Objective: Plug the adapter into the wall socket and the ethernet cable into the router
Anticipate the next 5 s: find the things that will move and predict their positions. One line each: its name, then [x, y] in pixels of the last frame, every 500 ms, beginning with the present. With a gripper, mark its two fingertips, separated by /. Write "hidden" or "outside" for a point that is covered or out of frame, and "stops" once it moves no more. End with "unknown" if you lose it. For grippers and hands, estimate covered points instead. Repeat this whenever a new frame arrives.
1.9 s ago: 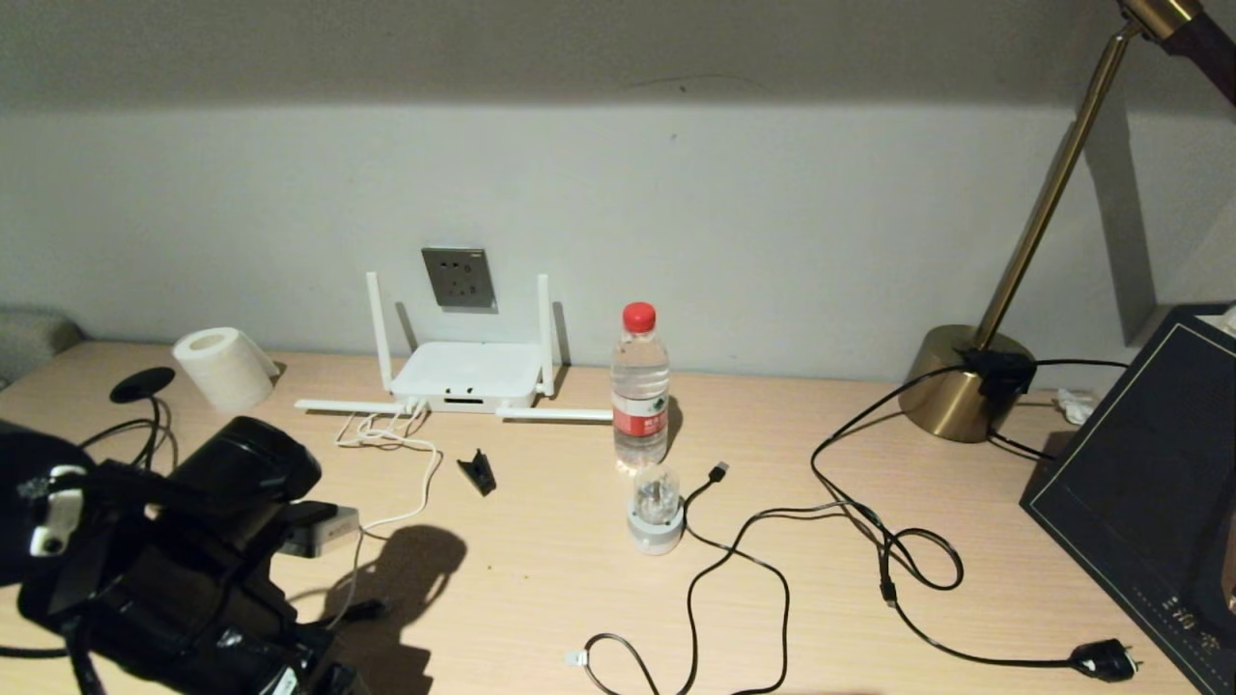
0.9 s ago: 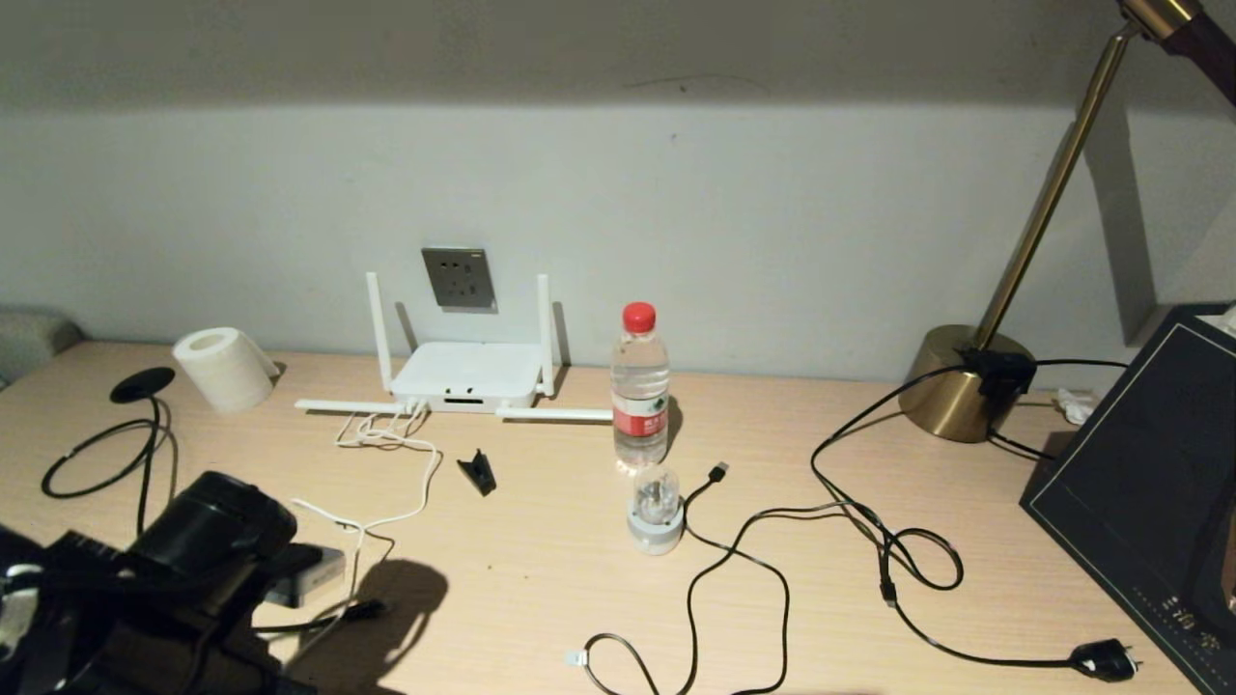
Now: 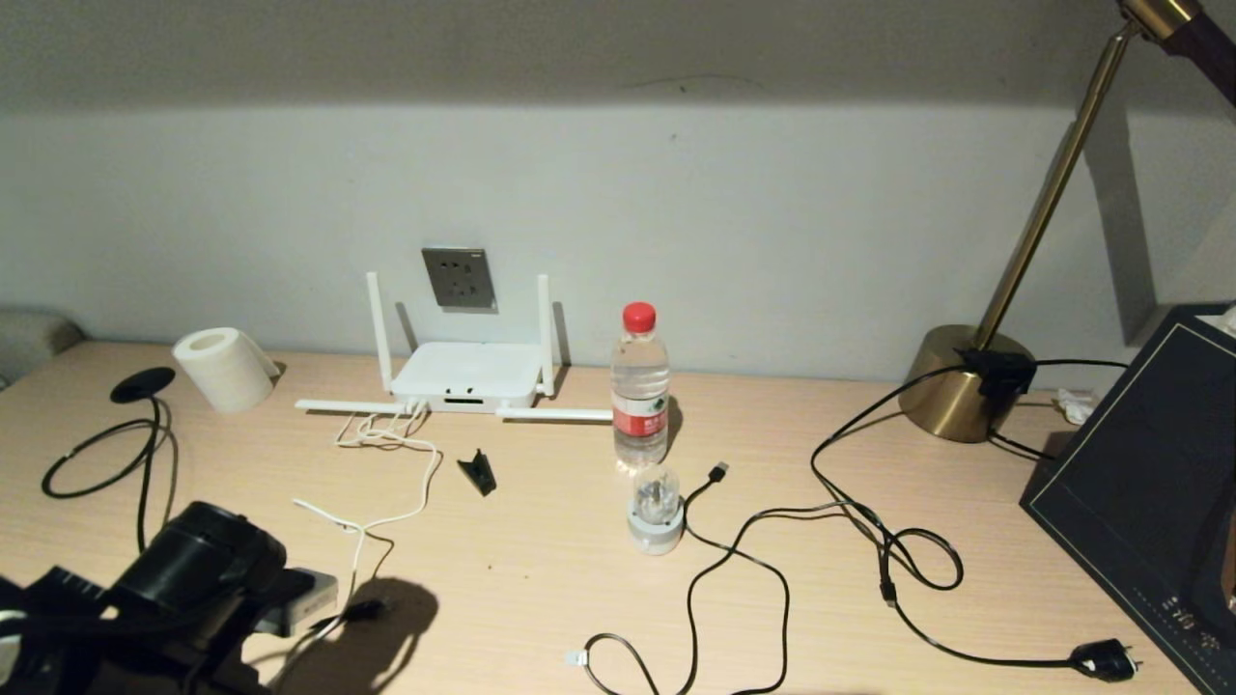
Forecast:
white power adapter: hidden hidden hidden hidden hidden [383, 555] [419, 485] [457, 457] [481, 440] [499, 434] [502, 432]
robot's left gripper: outside outside outside outside [314, 678]/[365, 693] [373, 550]/[420, 548] [400, 488]/[449, 481] [450, 460]/[496, 454] [466, 440]/[513, 435] [482, 438]/[526, 434] [493, 428]/[534, 424]

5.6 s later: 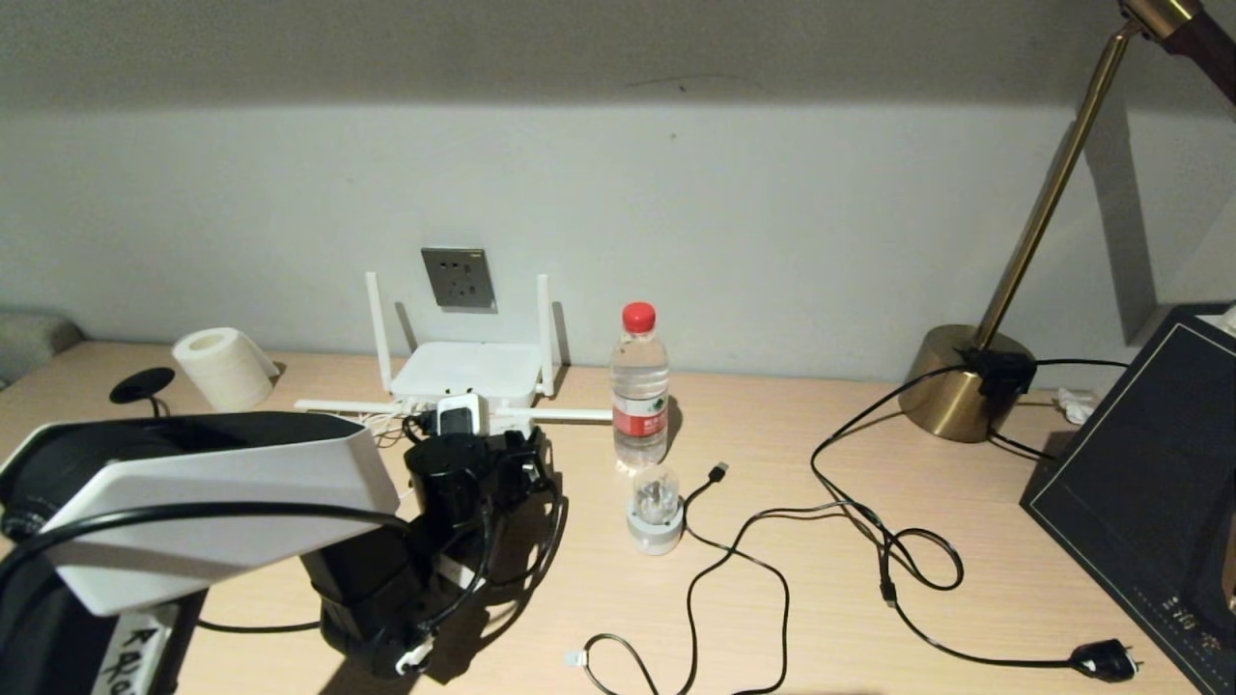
white power adapter: [506, 430] [505, 432] [505, 431] [508, 427] [513, 424] [516, 423] [517, 423] [508, 423] [484, 423] [481, 412] [562, 363]
robot's left gripper: [502, 433]/[544, 430] [489, 439]/[554, 435] [482, 420]/[557, 422] [475, 422]/[553, 428] [473, 428]/[553, 431] [478, 437]/[556, 441] [491, 440]/[544, 443] [489, 437]/[541, 439] [468, 432]/[523, 434] [451, 427]/[515, 434] [532, 348]/[588, 393]

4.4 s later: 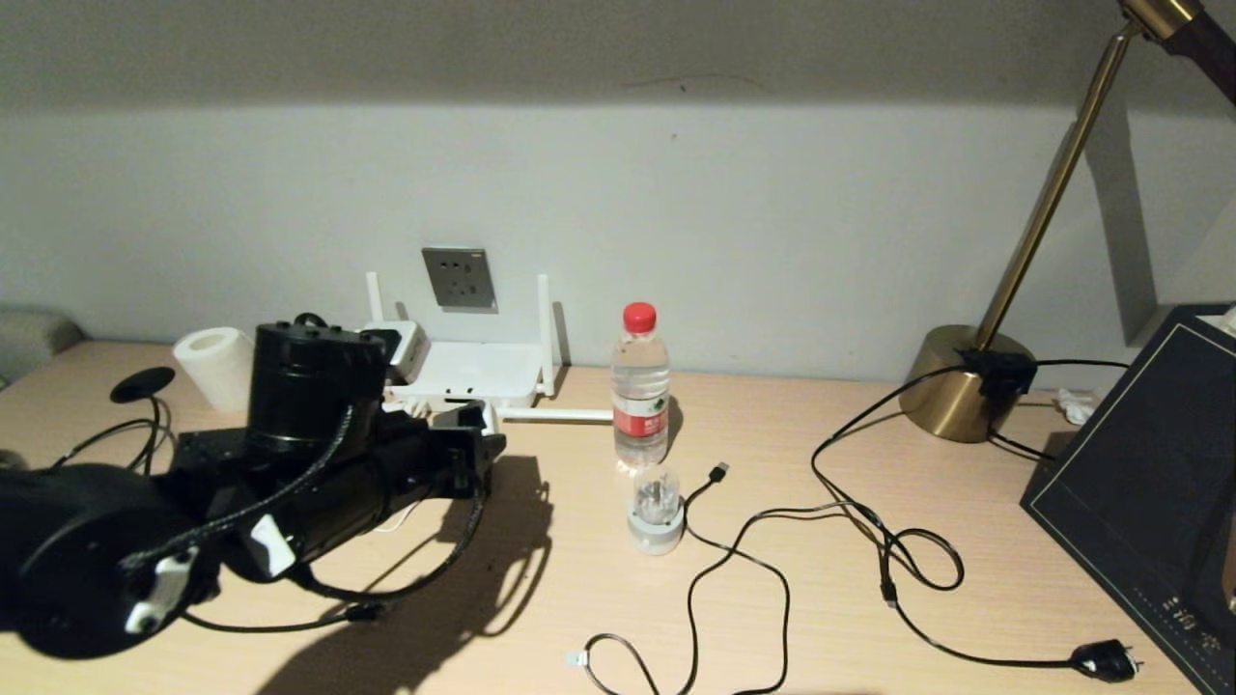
white power adapter: [465, 423] [545, 372] hidden hidden hidden hidden hidden hidden hidden hidden hidden
robot's left gripper: [436, 431]/[499, 435] [511, 364]/[569, 399] [667, 313]/[713, 399] [828, 360]/[871, 468] [913, 376]/[960, 498] [992, 399]/[1046, 545] [1032, 405]/[1090, 560] [1043, 412]/[1100, 564] [1030, 407]/[1099, 593] [1001, 357]/[1127, 595] [786, 283]/[903, 451]
robot's right gripper: outside outside outside [1150, 509]/[1147, 510] [1141, 483]/[1081, 499] [1134, 459]/[1059, 484] [1099, 461]/[1062, 475] [1085, 471]/[1066, 477] [1090, 475]/[1070, 482] [1081, 446]/[1064, 450] [973, 413]/[977, 405]

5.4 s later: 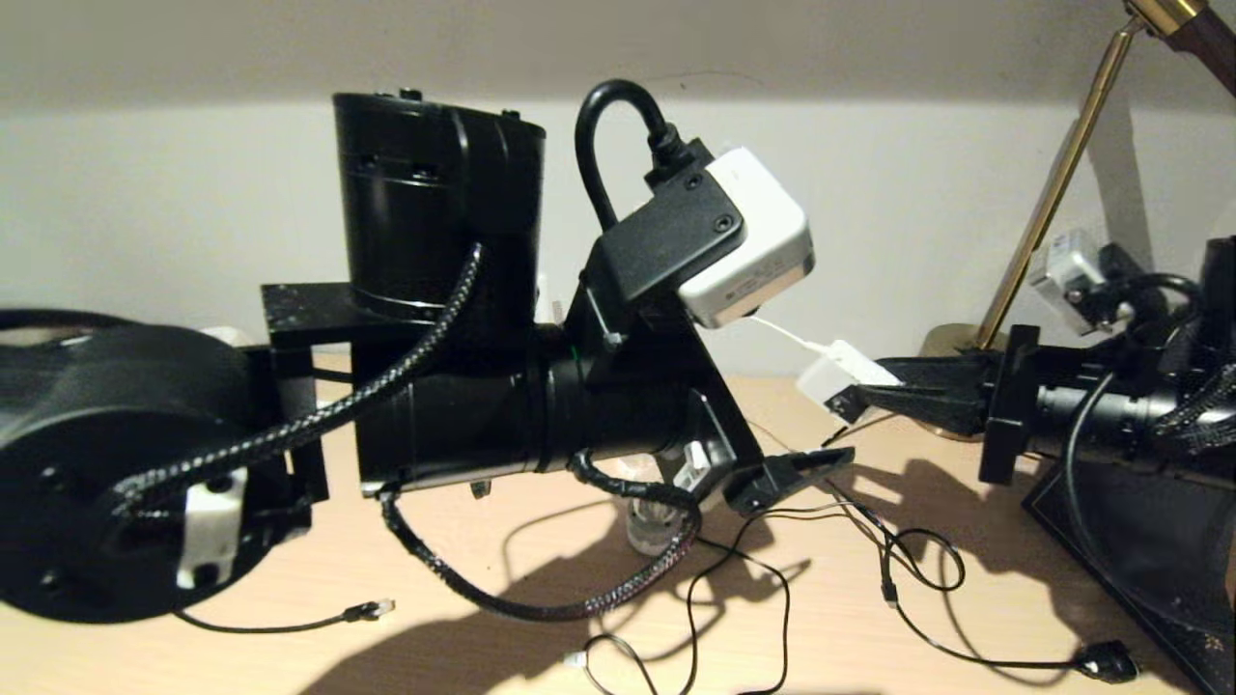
white power adapter: [848, 380] [810, 387] [774, 406] [741, 434] [731, 450] [718, 465] [695, 497] [700, 501] [703, 499] [690, 492] [640, 439]
robot's left gripper: [759, 301]/[853, 450] [741, 341]/[798, 534] [732, 354]/[735, 635] [707, 322]/[719, 598] [699, 334]/[715, 590] [709, 341]/[726, 587] [708, 351]/[725, 590] [706, 435]/[711, 532] [707, 457]/[710, 515] [697, 469]/[700, 526] [655, 445]/[672, 487]
robot's right gripper: [867, 387]/[876, 370] [827, 398]/[835, 375] [808, 408]/[814, 378] [769, 475]/[772, 431] [775, 484]/[777, 436] [761, 498]/[763, 443] [738, 541]/[740, 481] [746, 550]/[747, 489] [747, 554]/[748, 492] [748, 599]/[749, 460] [807, 623]/[826, 458]

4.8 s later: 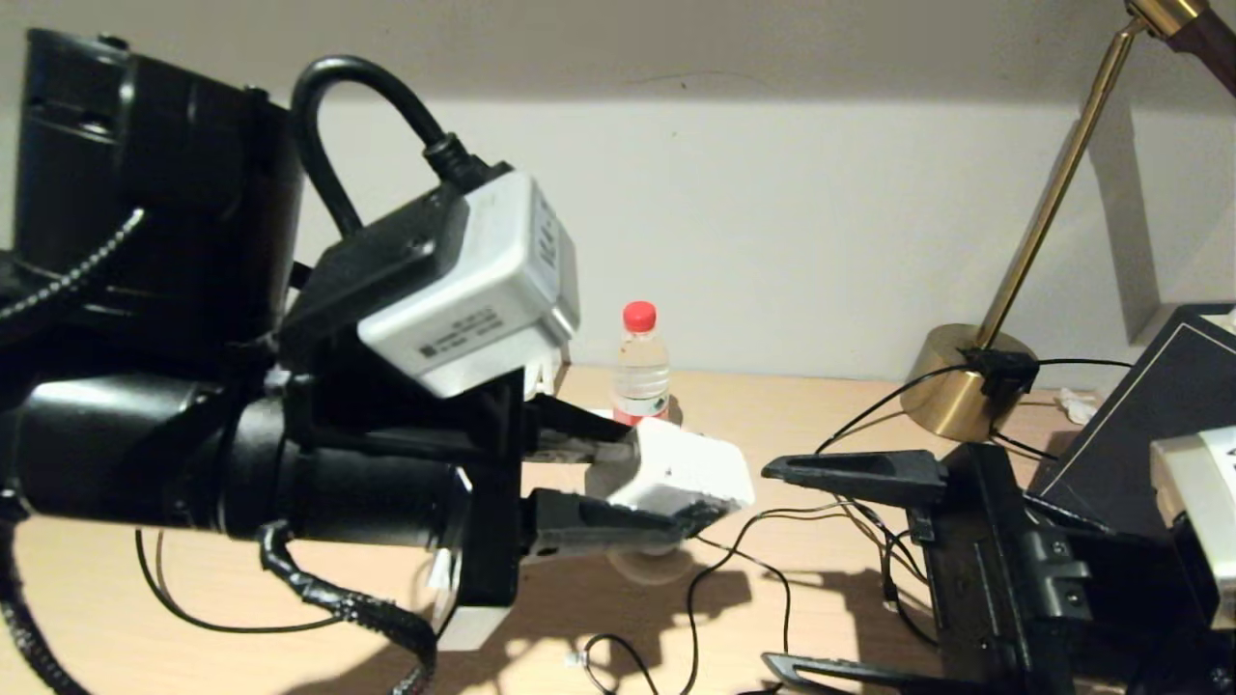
white power adapter: [670, 477] [594, 383] [561, 384] [552, 437] [549, 489] [537, 516] [515, 473] [508, 444] [528, 472] [523, 457] [514, 434]
robot's left gripper: [677, 458]/[689, 511] [592, 386]/[612, 404] [557, 375]/[579, 381] [562, 446]/[582, 452] [550, 497]/[570, 505] [541, 522]/[561, 530] [515, 487]/[537, 497] [511, 447]/[535, 457] [534, 478]/[555, 487] [514, 488]/[536, 493] [504, 484]/[526, 490]
robot's right gripper: [777, 659]/[776, 476] [906, 573]/[966, 454] [1135, 576]/outside outside outside outside outside outside outside outside outside

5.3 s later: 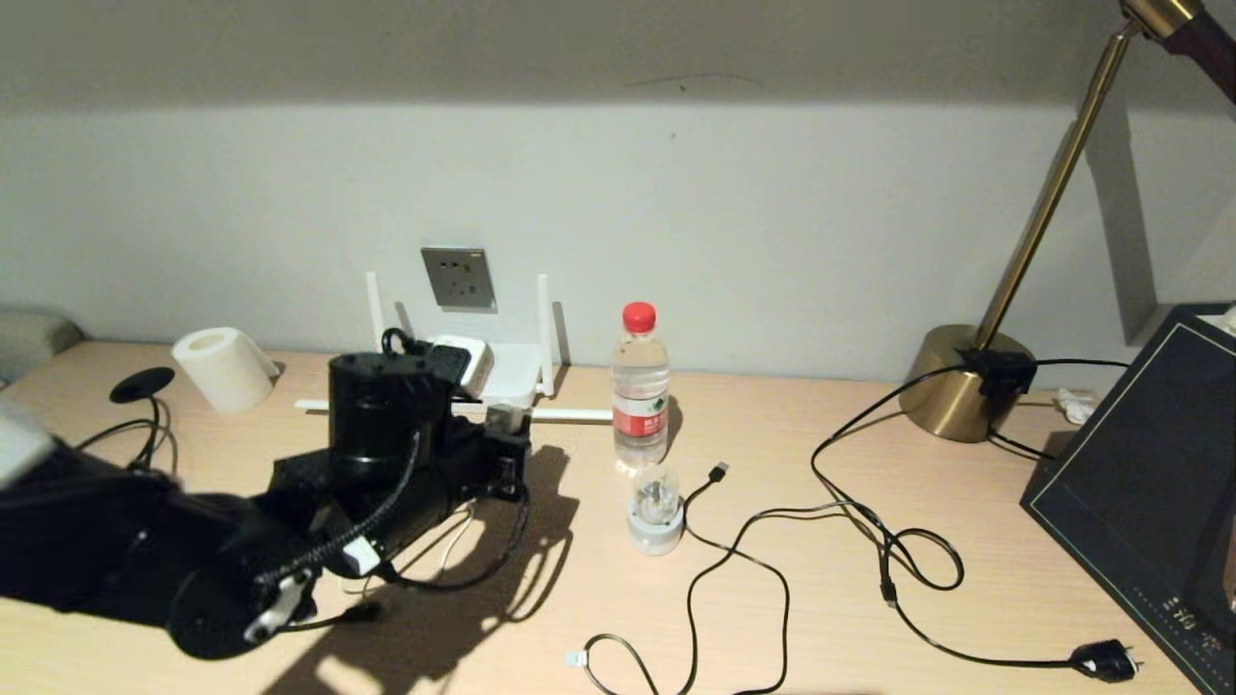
white power adapter: [508, 419] [483, 474] [477, 492] [501, 463] [513, 437] [510, 446] [508, 455] [513, 464] [527, 473] [544, 481] [554, 485]
robot's left gripper: [502, 426]/[524, 432] [446, 533]/[470, 541] [468, 503]/[492, 507] [505, 461]/[527, 462] [517, 439]/[537, 440] [505, 448]/[550, 452] [490, 460]/[558, 466] [502, 466]/[580, 479] [511, 468]/[594, 485] [541, 476]/[629, 500] [533, 465]/[623, 488]

